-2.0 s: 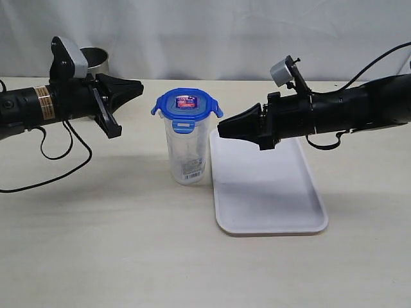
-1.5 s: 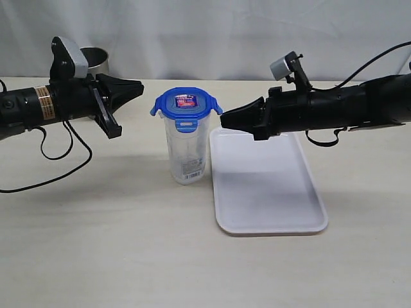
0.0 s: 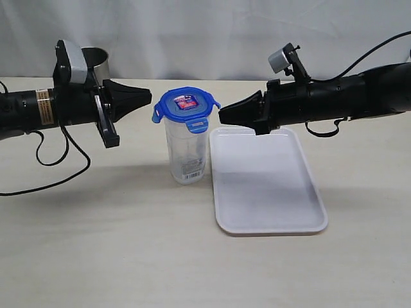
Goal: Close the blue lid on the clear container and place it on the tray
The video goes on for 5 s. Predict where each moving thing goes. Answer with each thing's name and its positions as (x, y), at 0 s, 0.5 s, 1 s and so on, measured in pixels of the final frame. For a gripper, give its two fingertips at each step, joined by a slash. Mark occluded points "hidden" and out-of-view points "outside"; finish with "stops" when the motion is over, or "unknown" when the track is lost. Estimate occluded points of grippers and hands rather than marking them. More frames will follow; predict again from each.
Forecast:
robot's left gripper: (151, 95)/(151, 95) (154, 111)/(154, 111) (155, 116)/(155, 116) (149, 119)/(149, 119) (149, 144)/(149, 144) (155, 135)/(177, 173) (177, 131)/(199, 170) (190, 121)/(213, 159) (192, 116)/(215, 154) (192, 115)/(215, 153) (193, 124)/(209, 149)
robot's right gripper: (217, 117)/(218, 117) (218, 124)/(218, 123) (218, 124)/(218, 123) (218, 125)/(218, 124) (218, 126)/(219, 126) (218, 127)/(219, 126) (218, 128)/(219, 127) (218, 128)/(219, 127) (219, 128)/(219, 128) (219, 128)/(219, 128) (225, 132)/(226, 131)

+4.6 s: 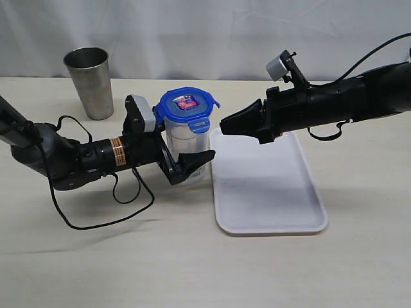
clear plastic container: (187, 141) (179, 142) (171, 143) (173, 150) (173, 150) (173, 150) (172, 149) (168, 146) (166, 145) (170, 146) (171, 147)
blue clip lid: (186, 107) (178, 108) (171, 110) (175, 122) (175, 122) (175, 122) (172, 122) (167, 119) (165, 118) (169, 119) (170, 121)
robot's left gripper: (192, 116)/(215, 153) (193, 124)/(209, 149) (188, 130)/(198, 158) (193, 140)/(195, 172) (193, 141)/(195, 173) (193, 141)/(195, 172) (193, 141)/(195, 172) (187, 138)/(191, 169) (186, 138)/(190, 168) (189, 139)/(192, 170) (191, 140)/(194, 172)
robot's right gripper: (219, 128)/(219, 128) (227, 132)/(227, 132) (230, 114)/(241, 114) (267, 34)/(290, 33) (194, 80)/(217, 83) (189, 118)/(213, 120) (186, 125)/(209, 127) (166, 129)/(187, 135) (165, 130)/(184, 134) (164, 126)/(192, 126) (171, 105)/(200, 102)

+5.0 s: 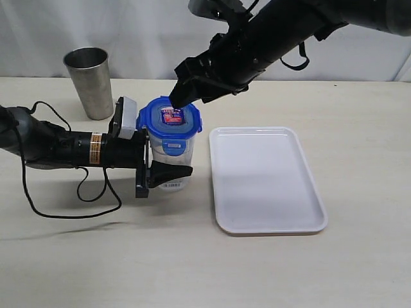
clear plastic container: (171, 147) (171, 147) (170, 146) (166, 139) (164, 137) (164, 137) (172, 145) (177, 153) (180, 160) stops
blue clip lid: (170, 121) (170, 121) (168, 118) (164, 107) (163, 103) (163, 103) (174, 124) (181, 142) (185, 157) (184, 160) (185, 162)
robot's left gripper: (191, 140)/(194, 172) (191, 140)/(194, 172) (191, 140)/(195, 171) (186, 134)/(193, 162) (183, 133)/(191, 159) (182, 131)/(190, 157) (190, 134)/(193, 168) (194, 141)/(193, 178) (204, 153)/(199, 192) stops
robot's right gripper: (171, 105)/(200, 102) (163, 142)/(172, 119) (177, 148)/(180, 123) (175, 146)/(175, 121) (173, 142)/(171, 118) (172, 143)/(171, 118) (172, 147)/(177, 115) (152, 102)/(168, 74) (187, 132)/(199, 111) (182, 150)/(190, 128) (172, 153)/(181, 134)

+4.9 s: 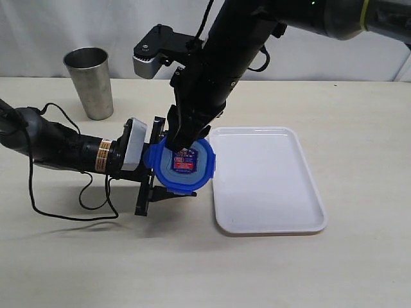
clear plastic container: (179, 163) (187, 164) (189, 163) (188, 162) (184, 161) (180, 159) (181, 153) (184, 146) (182, 143) (179, 140) (177, 139)
blue clip lid: (182, 162) (193, 161) (196, 161) (194, 160) (190, 158) (184, 156) (185, 141) (189, 126) (191, 122) (191, 118) (192, 117)
robot's left gripper: (204, 155)/(198, 194) (204, 153)/(199, 192) (204, 153)/(199, 192) (204, 153)/(199, 192) (202, 155)/(196, 194) (200, 152)/(195, 193) (201, 150)/(200, 185) (196, 142)/(201, 172) (196, 142)/(201, 171) (194, 140)/(200, 169) (188, 139)/(194, 168)
robot's right gripper: (171, 153)/(179, 134) (187, 147)/(197, 125) (191, 136)/(202, 110) (195, 137)/(207, 118) (179, 162)/(187, 148) (174, 158)/(183, 144) (182, 126)/(192, 111) (184, 108)/(192, 100) (199, 125)/(200, 124) (211, 126)/(213, 124) (213, 128)/(215, 126)

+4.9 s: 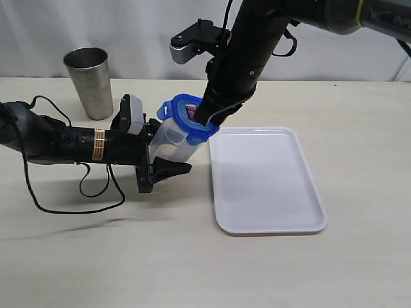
blue clip lid: (191, 117) (193, 115) (193, 115) (191, 113) (189, 111) (187, 108) (189, 107) (183, 111) (179, 113) stops
robot's right gripper: (213, 127)/(214, 126) (180, 104)/(183, 102) (172, 93)/(191, 76) (159, 110)/(181, 98) (158, 119)/(175, 105) (162, 119)/(177, 104) (172, 118)/(185, 104) (143, 116)/(156, 101) (125, 53)/(141, 38) (143, 10)/(146, 7) (200, 17)/(203, 14)

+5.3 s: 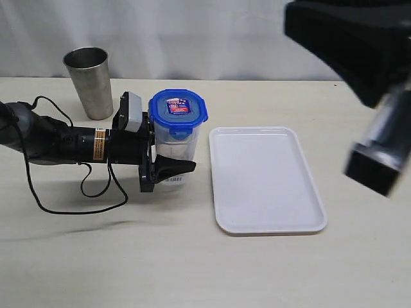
clear plastic container: (176, 141) (176, 141) (176, 141) (176, 141) (187, 135) (214, 125) (232, 127) (236, 131) (238, 133) (252, 135) (270, 136)
blue clip lid: (178, 111) (178, 111) (178, 111) (178, 111) (193, 111) (229, 117) (255, 135) (260, 152) (260, 159) (278, 153) (303, 143)
robot's left gripper: (191, 136)/(197, 165) (191, 136)/(197, 165) (192, 136)/(197, 165) (192, 136)/(197, 165) (191, 127)/(198, 156) (221, 118)/(223, 152) (231, 111)/(221, 143) (243, 110)/(223, 137) (245, 113)/(222, 138) (245, 113)/(226, 141) (283, 107)/(284, 145)
robot's right gripper: (286, 10)/(290, 7) outside outside outside stops

